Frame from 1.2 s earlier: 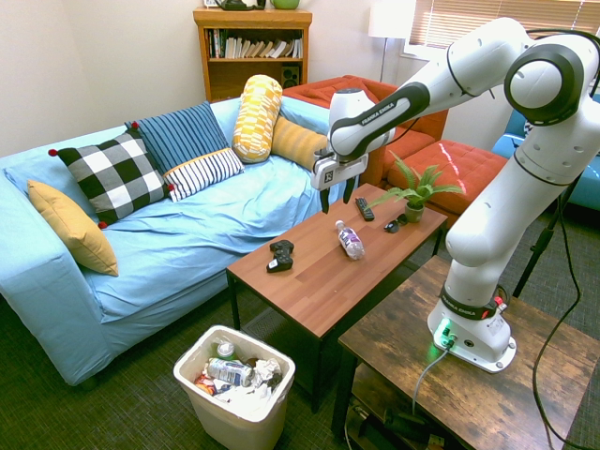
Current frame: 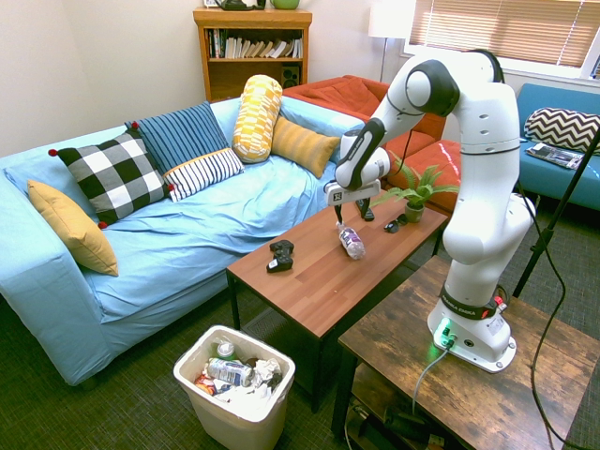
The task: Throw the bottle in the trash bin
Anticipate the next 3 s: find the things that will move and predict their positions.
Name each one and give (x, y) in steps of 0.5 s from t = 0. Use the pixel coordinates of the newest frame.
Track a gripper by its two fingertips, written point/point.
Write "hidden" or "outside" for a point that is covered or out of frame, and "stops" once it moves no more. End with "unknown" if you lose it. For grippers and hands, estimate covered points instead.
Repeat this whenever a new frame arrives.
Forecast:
clear plastic bottle with purple label: (350, 241) (350, 241) (350, 241) (351, 238) (334, 226) (305, 241) (277, 291)
robot gripper: (341, 224)/(363, 217) (340, 237)/(361, 230) (339, 245)/(360, 238) (341, 241)/(357, 235) (325, 229)/(337, 222) (293, 244)/(306, 234) (263, 294)/(277, 282)

